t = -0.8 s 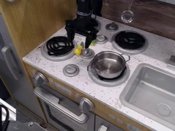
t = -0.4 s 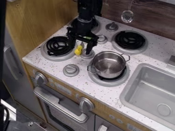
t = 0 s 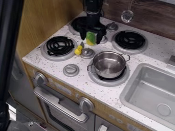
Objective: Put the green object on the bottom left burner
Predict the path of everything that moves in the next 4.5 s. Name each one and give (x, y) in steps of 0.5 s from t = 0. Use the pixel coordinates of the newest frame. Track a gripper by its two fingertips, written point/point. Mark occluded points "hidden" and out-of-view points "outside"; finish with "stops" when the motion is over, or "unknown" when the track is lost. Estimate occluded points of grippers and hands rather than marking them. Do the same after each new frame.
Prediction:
green and yellow toy corn: (91, 39) (91, 39) (91, 39) (90, 39) (90, 39) (82, 37) (71, 36) (59, 38) (59, 43) (59, 43)
black robot gripper: (83, 40)/(98, 44) (83, 40)/(97, 43) (82, 39)/(97, 42) (82, 40)/(96, 42) (83, 41)/(95, 43) (75, 39)/(87, 41) (64, 39)/(76, 41) (52, 42)/(64, 42) (51, 42)/(66, 42) (57, 28)/(74, 30)

